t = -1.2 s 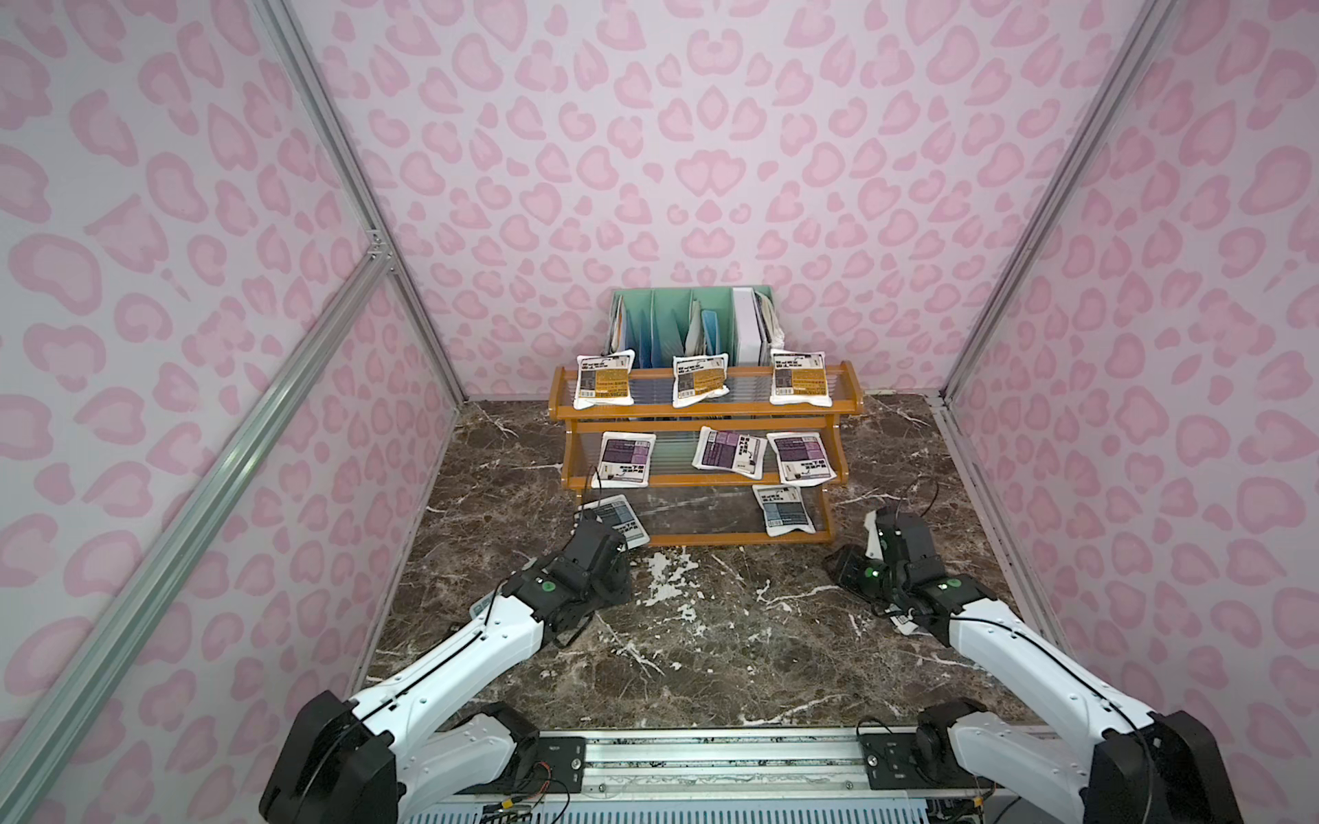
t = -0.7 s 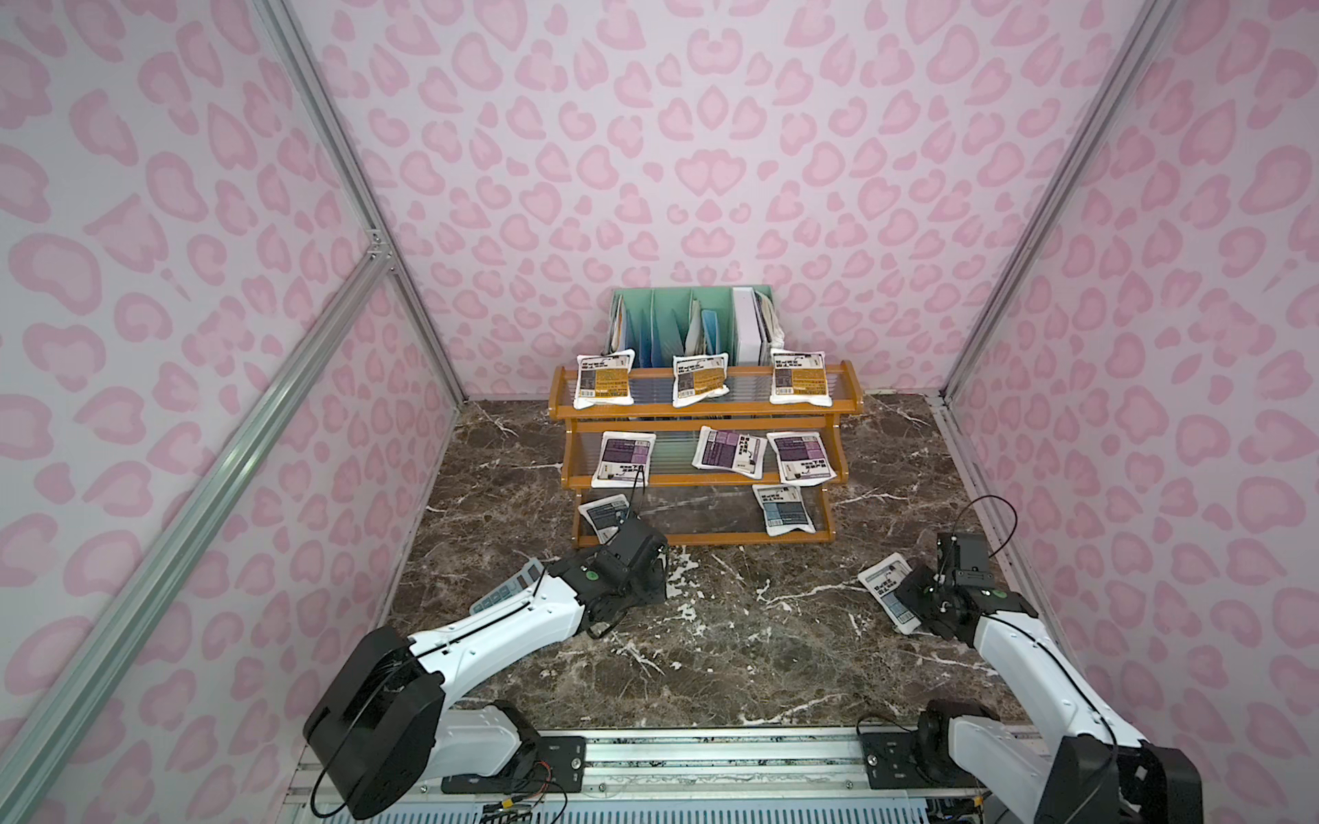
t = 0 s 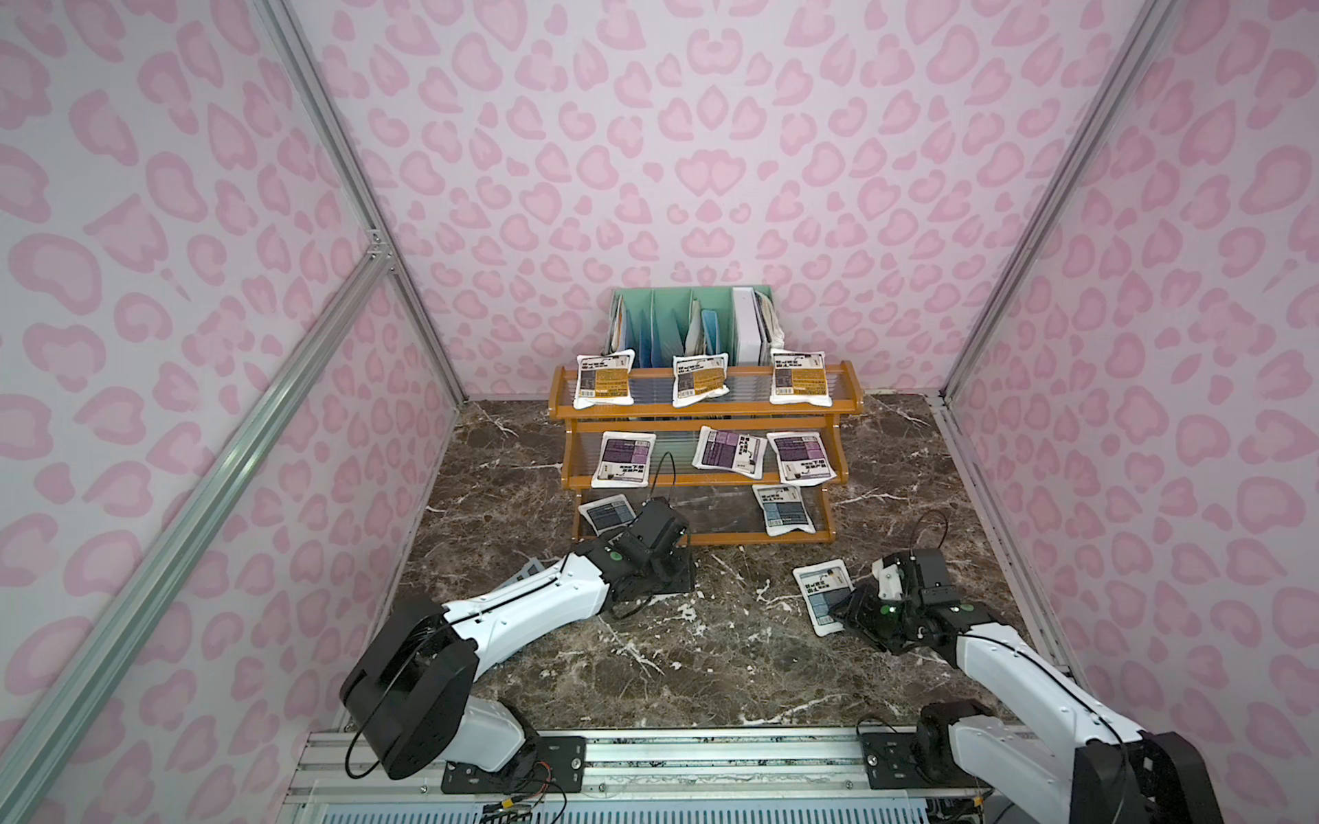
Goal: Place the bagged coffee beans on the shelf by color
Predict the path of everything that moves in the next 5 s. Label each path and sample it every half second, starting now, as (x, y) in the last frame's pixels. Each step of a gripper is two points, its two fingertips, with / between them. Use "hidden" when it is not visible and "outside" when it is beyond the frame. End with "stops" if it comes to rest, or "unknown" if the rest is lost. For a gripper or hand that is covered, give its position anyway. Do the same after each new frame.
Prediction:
blue-gray labeled coffee bag: (826, 595) (828, 595) (789, 595) (781, 593) (776, 590) (742, 559) (736, 533) (733, 534) (735, 538) (729, 528) (714, 514)
robot's left gripper: (671, 574)/(696, 572) (727, 579)/(753, 582) (747, 593)/(771, 597) (764, 597)/(769, 598) (762, 596)/(762, 596) (719, 572)/(719, 572) (721, 544)/(721, 544) (721, 550)/(721, 550) (711, 550)/(714, 549) (627, 561)/(643, 555) (588, 582)/(605, 575)
robot's right gripper: (830, 611)/(843, 623) (832, 604)/(845, 615) (797, 611)/(808, 618) (784, 612)/(795, 617) (782, 604)/(798, 610) (779, 573)/(794, 576) (760, 557)/(771, 558) (756, 555)/(759, 555) (755, 551)/(756, 551) (749, 542)/(750, 542) (731, 517)/(731, 517)

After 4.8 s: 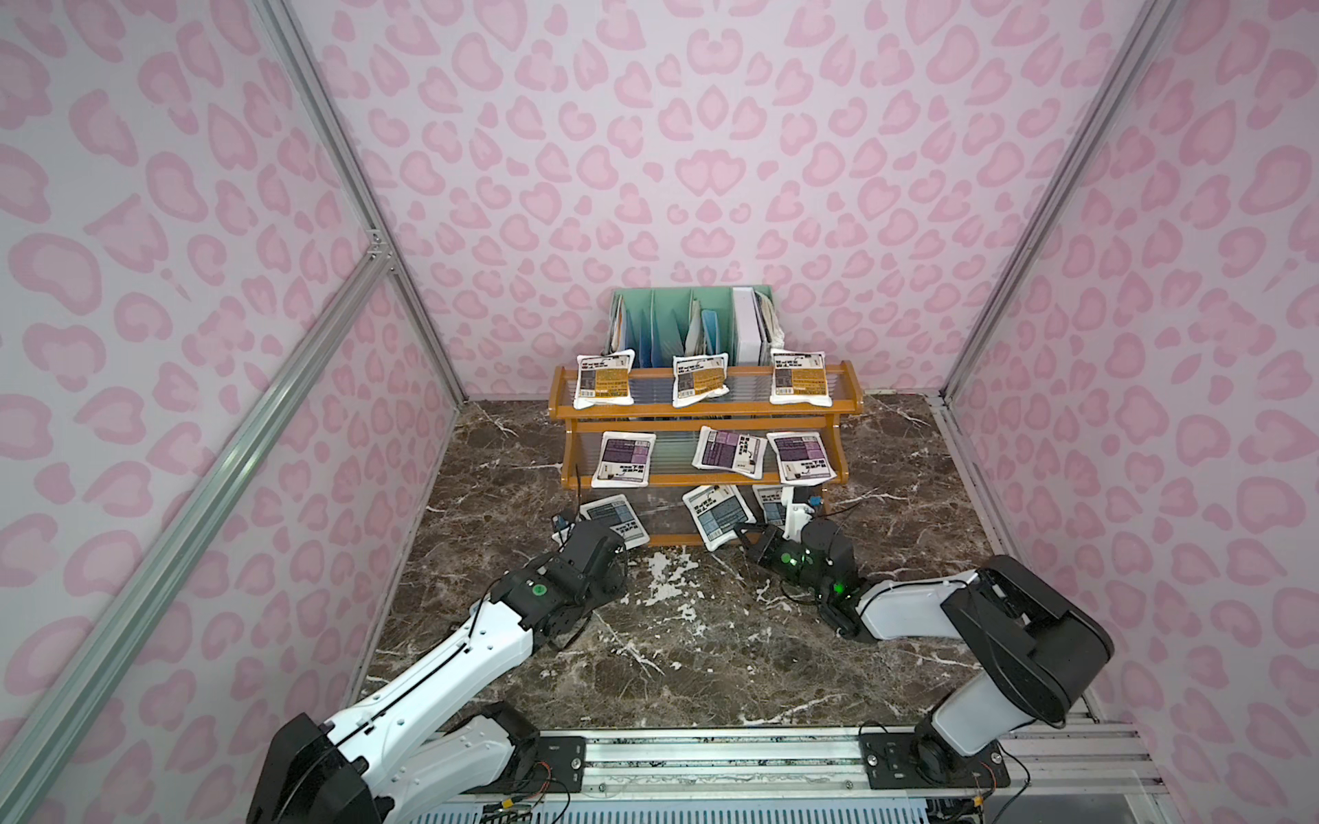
robot's left gripper: (598, 580)/(614, 573) (584, 584)/(601, 576) (578, 581)/(595, 573) (565, 570)/(579, 563) (595, 581)/(606, 574) (599, 562)/(610, 557) (595, 556)/(606, 550) (576, 554)/(589, 548) (456, 564)/(476, 547) (449, 537)/(497, 514) (482, 525)/(532, 510)
robot's right gripper: (737, 526)/(737, 526) (717, 509)/(722, 513) (721, 524)/(738, 534) (740, 553)/(764, 556) (757, 561)/(783, 565) (776, 562)/(801, 566) (793, 562)/(819, 567) (805, 563)/(831, 570) (897, 544)/(924, 565) (927, 515)/(975, 544) (896, 511)/(951, 523)

